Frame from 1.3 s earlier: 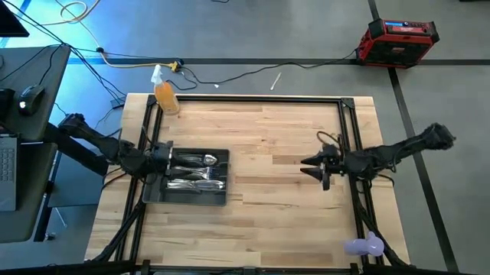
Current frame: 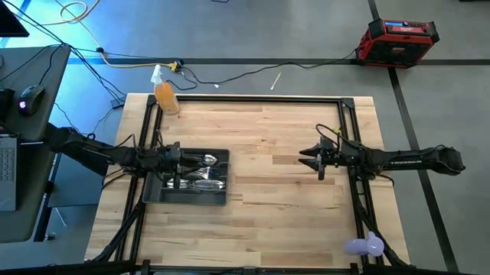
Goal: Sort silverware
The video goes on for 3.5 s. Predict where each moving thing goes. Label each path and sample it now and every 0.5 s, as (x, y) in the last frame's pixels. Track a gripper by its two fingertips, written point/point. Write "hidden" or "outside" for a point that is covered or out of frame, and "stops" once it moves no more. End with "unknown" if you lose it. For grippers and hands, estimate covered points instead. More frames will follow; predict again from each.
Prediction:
robot's left gripper: (199, 163)/(200, 169) (194, 147)/(195, 152) (191, 136)/(192, 141) stops
robot's right gripper: (298, 159)/(299, 153) (302, 159)/(303, 153) (310, 154)/(309, 147) (311, 168)/(308, 161) stops

